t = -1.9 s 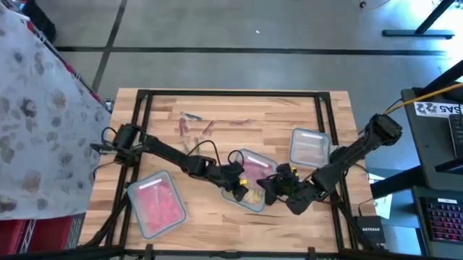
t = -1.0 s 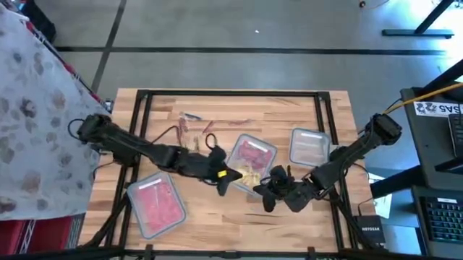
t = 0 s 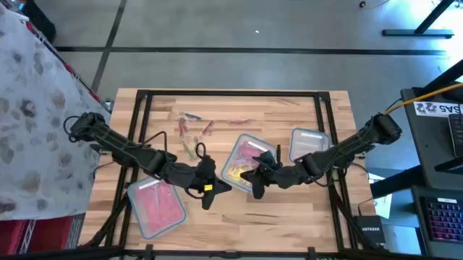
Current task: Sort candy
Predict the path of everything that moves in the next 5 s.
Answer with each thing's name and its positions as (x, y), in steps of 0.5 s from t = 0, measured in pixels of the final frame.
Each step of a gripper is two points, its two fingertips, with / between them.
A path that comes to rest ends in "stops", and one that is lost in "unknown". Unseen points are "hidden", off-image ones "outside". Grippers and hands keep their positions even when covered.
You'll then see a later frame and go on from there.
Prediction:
clear lidded container of pink and yellow candy: (249, 163) (249, 163) (249, 163) (249, 163) (249, 163) (249, 163) (249, 163) (249, 163) (255, 155) (265, 139) (269, 130)
right gripper: (239, 176)/(244, 173) (239, 176)/(244, 173) (239, 176)/(244, 173) (239, 176)/(244, 173) (239, 176)/(244, 173) (239, 176)/(244, 173) (240, 175)/(244, 172) (243, 173)/(247, 170) (256, 169)/(259, 164) (263, 156)/(265, 149) (263, 150)/(265, 143)

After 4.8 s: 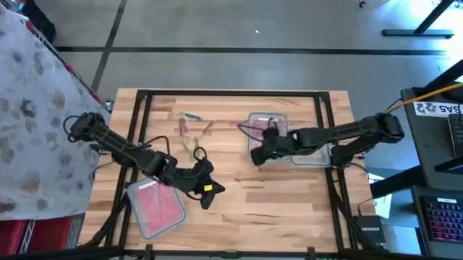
clear lidded container of pink and yellow candy: (268, 137) (271, 119) (273, 111) stops
empty clear lidded container: (310, 147) (311, 146) (312, 146) (311, 146) (311, 146) (303, 150) (287, 159) (277, 163) (267, 168) (256, 173) (253, 174)
right gripper: (263, 154)/(265, 147) (263, 144)/(265, 138) (270, 144)/(273, 138) (280, 151)/(283, 144) (292, 158)/(294, 151) (290, 165)/(291, 158) (273, 170)/(274, 163) (270, 172)/(270, 165) (266, 173)/(267, 167) (260, 168)/(262, 162) (276, 170)/(277, 163)

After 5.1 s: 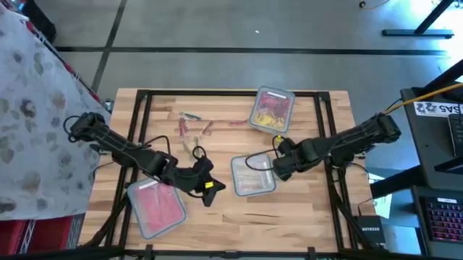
empty clear lidded container: (253, 174) (253, 174) (253, 174) (245, 176) (236, 178) (233, 179) (234, 180) (232, 184) (231, 188) (230, 181) (229, 157)
left gripper: (222, 189)/(226, 186) (223, 187)/(227, 185) (223, 187)/(227, 184) (224, 189)/(229, 185) (225, 192)/(231, 186) (227, 195)/(233, 187) (229, 195)/(234, 188) (228, 197)/(234, 190) (228, 199)/(234, 192) (230, 192)/(234, 184) (235, 173)/(237, 163)
right gripper: (281, 171)/(281, 164) (267, 186)/(268, 179) (269, 187)/(270, 180) (265, 192)/(265, 185) (259, 199)/(259, 191) (252, 200)/(252, 192) (247, 195)/(251, 188) (252, 206)/(253, 198) (256, 216)/(254, 209) (260, 213)/(257, 206) (263, 189)/(262, 182)

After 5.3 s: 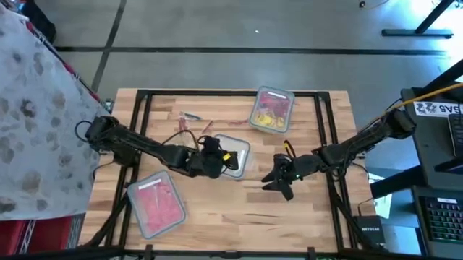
empty clear lidded container: (228, 156) (228, 156) (228, 156) (228, 156) (228, 156) (241, 160) (244, 161) stops
left gripper: (233, 168)/(235, 159) (230, 167)/(232, 158) (223, 165)/(226, 155) (216, 162)/(219, 152) (211, 161)/(215, 151) (221, 182)/(225, 173) (238, 161)/(244, 155) (238, 157)/(243, 151) (241, 167)/(246, 160) (244, 174)/(249, 167) (245, 176)/(250, 169)
right gripper: (261, 188)/(261, 181) (261, 188)/(261, 181) (262, 184)/(263, 177) (263, 180)/(265, 173) (263, 176)/(266, 170) (269, 184)/(271, 177) (275, 195)/(274, 188) (274, 196)/(274, 188) (271, 196)/(271, 188) (272, 187)/(272, 179) (267, 187)/(267, 179)

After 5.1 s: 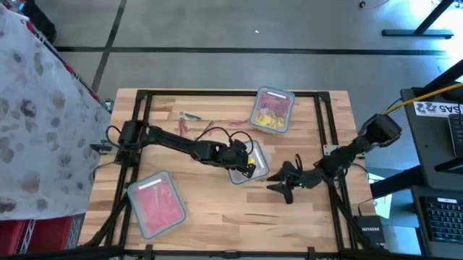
empty clear lidded container: (247, 162) (247, 162) (247, 164) (247, 167) (247, 169) (249, 171) (247, 172) (239, 168) (236, 167) (235, 168) (236, 173)
left gripper: (245, 176)/(250, 169) (245, 177)/(250, 170) (245, 179)/(250, 171) (245, 181)/(250, 173) (245, 183)/(250, 176) (247, 186)/(252, 178) (247, 189)/(252, 182) (240, 186)/(245, 179) (228, 176)/(235, 169) (219, 184)/(227, 178) (223, 202)/(229, 194)
right gripper: (265, 187)/(265, 180) (256, 187)/(258, 180) (257, 194)/(257, 187) (259, 202)/(258, 195) (262, 211)/(259, 203) (265, 200)/(266, 194) (266, 186)/(270, 181) (263, 173)/(265, 170) (262, 175)/(263, 172) (257, 164)/(260, 161) (258, 154)/(260, 150)

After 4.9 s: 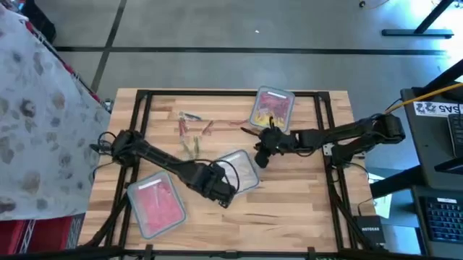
empty clear lidded container: (236, 173) (236, 173) (237, 173) (237, 174) (239, 175) (238, 175) (245, 170) (257, 164) (265, 161) stops
left gripper: (221, 203)/(228, 195) (229, 200)/(235, 192) (233, 193)/(239, 186) (230, 195)/(237, 189) (228, 199)/(236, 192) (226, 202)/(234, 195) (222, 200)/(230, 194) (220, 199)/(228, 194) (222, 200)/(229, 194) (228, 198)/(234, 190) (231, 194)/(237, 186)
right gripper: (254, 148)/(257, 144) (273, 177)/(274, 173) (277, 200)/(277, 195) (264, 215)/(263, 207) (253, 212)/(253, 202) (248, 200)/(251, 191) (242, 207)/(243, 199) (246, 216)/(245, 208) (257, 207)/(256, 198) (274, 174)/(275, 166) (284, 155)/(286, 147)

